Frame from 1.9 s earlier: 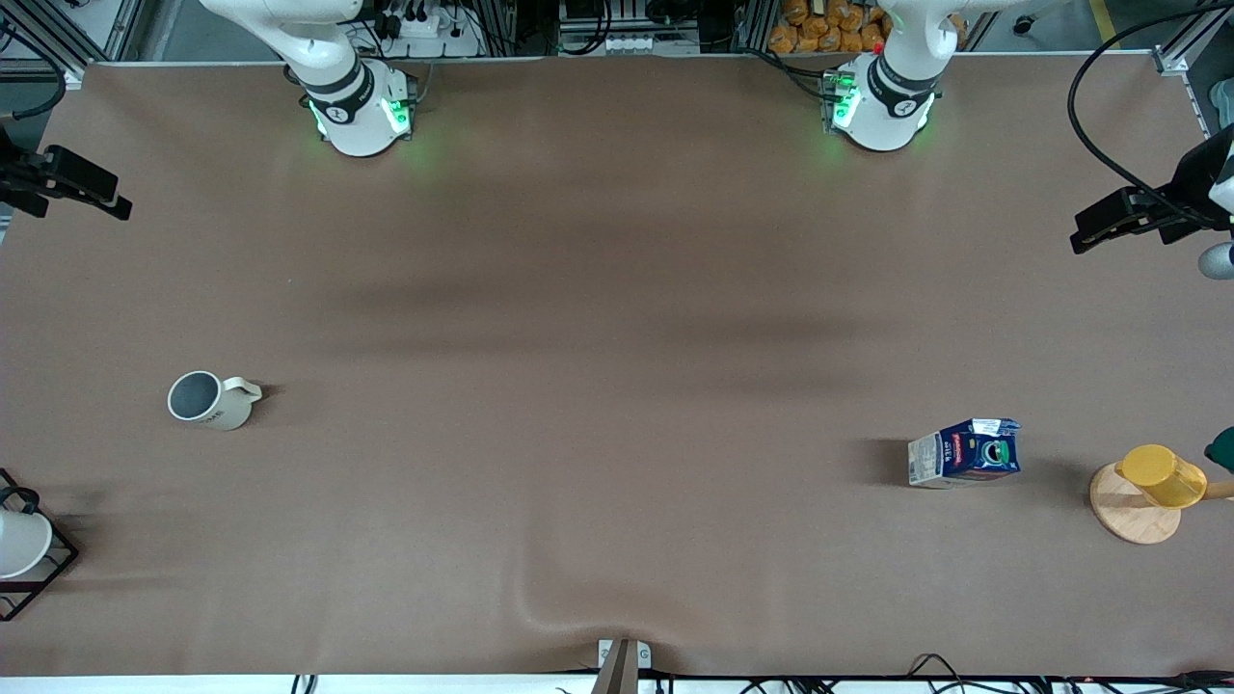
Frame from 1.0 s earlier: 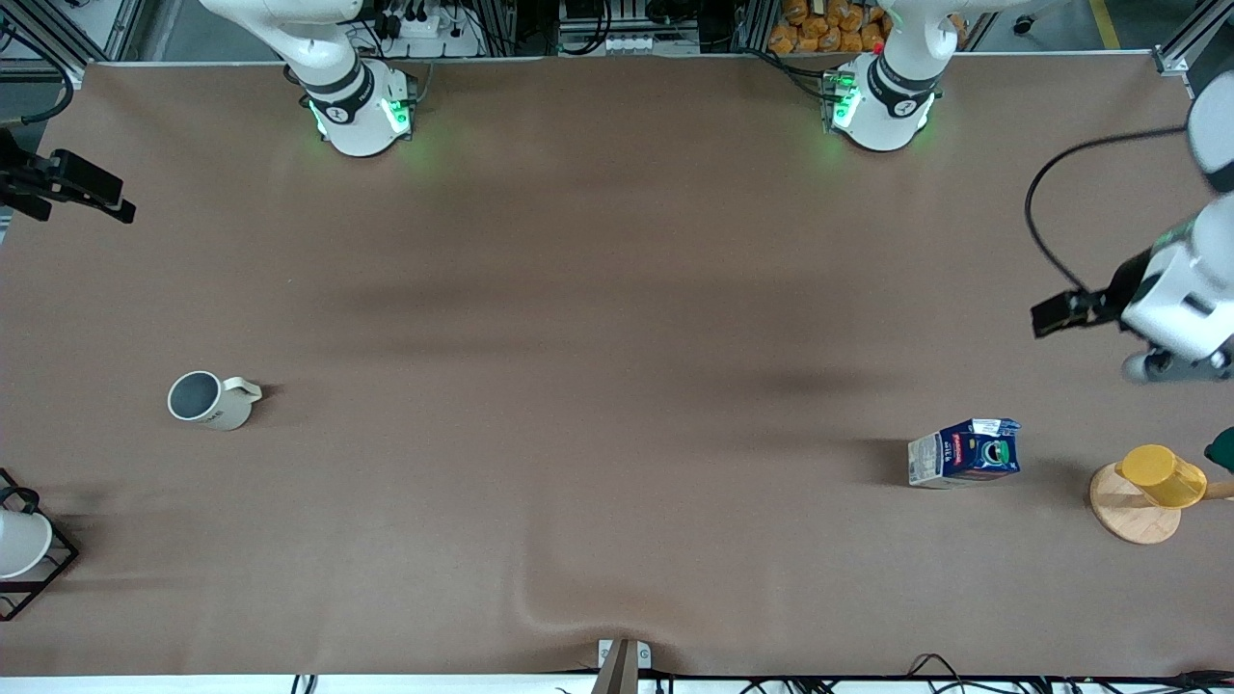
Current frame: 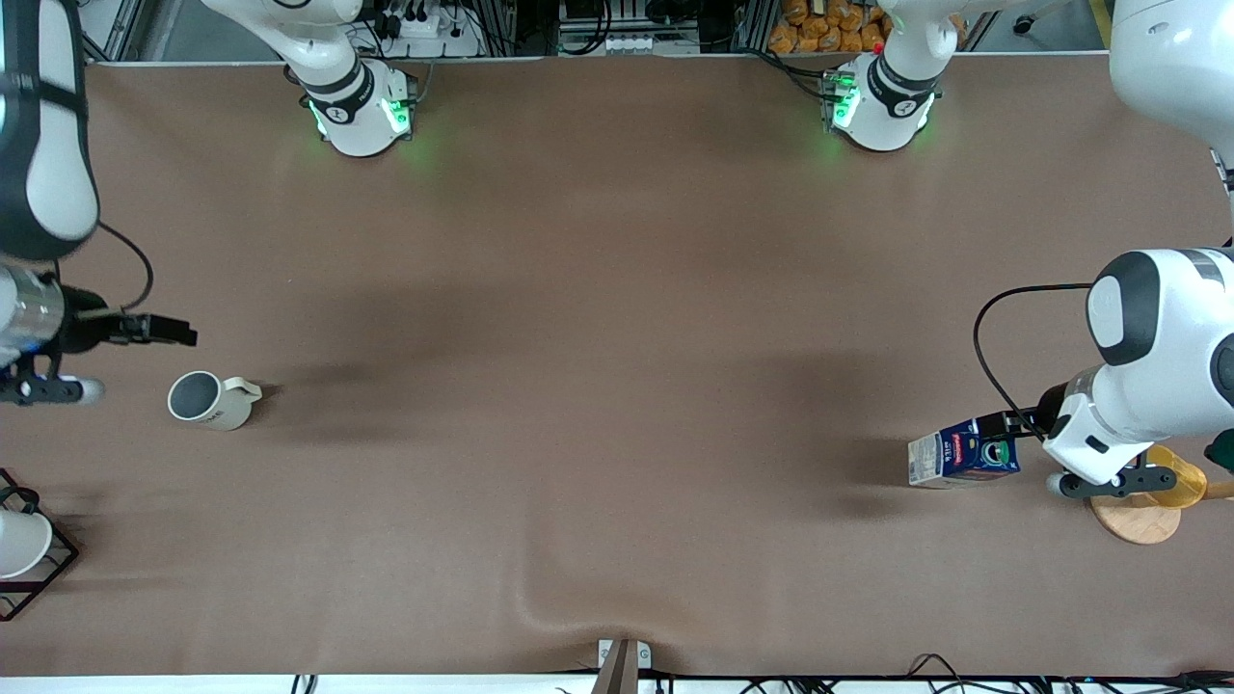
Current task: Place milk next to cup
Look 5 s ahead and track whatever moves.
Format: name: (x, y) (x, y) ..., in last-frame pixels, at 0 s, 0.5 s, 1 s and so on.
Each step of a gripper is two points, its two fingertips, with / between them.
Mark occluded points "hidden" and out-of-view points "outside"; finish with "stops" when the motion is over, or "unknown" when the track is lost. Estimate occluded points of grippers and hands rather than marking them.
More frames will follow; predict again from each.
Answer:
white mug with grey interior: (212, 399) (212, 399) (212, 399) (211, 400) (209, 402) (208, 404) (234, 408) (365, 404) (448, 413) (503, 426) (557, 440)
blue and white milk carton: (962, 453) (962, 453) (962, 453) (961, 454) (961, 456) (959, 457) (937, 443) (917, 419) (870, 396) (812, 373) (754, 349)
robot's left gripper: (984, 433)/(1047, 427) (977, 437)/(1040, 432) (970, 449)/(1032, 444) (967, 450)/(1025, 445) (972, 450)/(1008, 448) (970, 452)/(1001, 450) (944, 439)/(976, 438) (927, 411)/(961, 412) (868, 366)/(904, 366) (816, 343)/(851, 343) (758, 333)/(792, 330)
robot's right gripper: (129, 335)/(191, 336) (158, 378)/(213, 372) (176, 394)/(227, 386) (193, 397)/(241, 390) (212, 396)/(238, 392) (221, 397)/(225, 397) (233, 397)/(236, 396) (379, 386)/(382, 384) (527, 403)/(530, 400) (561, 426)/(564, 423) (550, 442)/(576, 411)

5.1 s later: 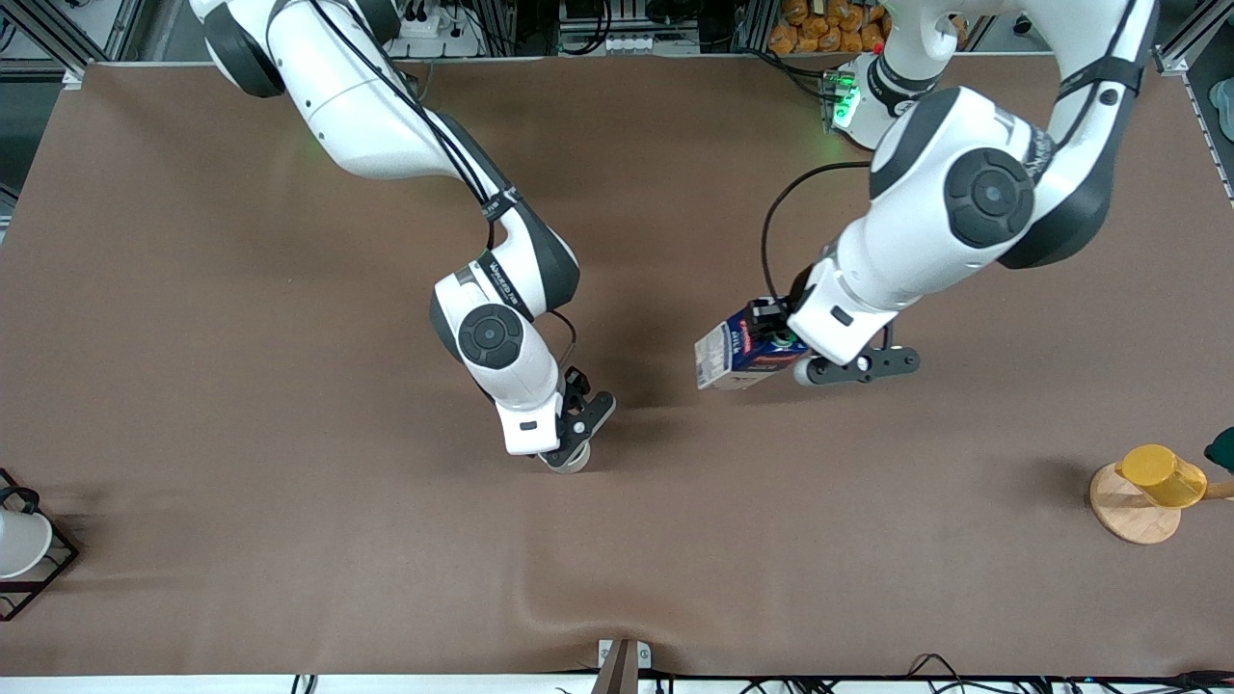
blue and white milk carton: (748, 347) (664, 368) (618, 377) (598, 374) (589, 378) (588, 380) (583, 378) stops
robot's left gripper: (751, 334)/(785, 330) (663, 342)/(695, 341) (611, 350)/(643, 352) (592, 343)/(623, 347) (582, 348)/(612, 353) (581, 352)/(615, 355) (572, 351)/(624, 356) (546, 343)/(605, 351) (552, 307)/(619, 314) (770, 312)/(840, 293) (902, 326)/(972, 297)
robot's right gripper: (547, 444)/(576, 410) (492, 439)/(535, 395) (316, 442)/(373, 407) (154, 361)/(217, 341) (84, 272)/(150, 264) (89, 243)/(159, 244) (82, 237)/(154, 239) (72, 235)/(143, 237) stops

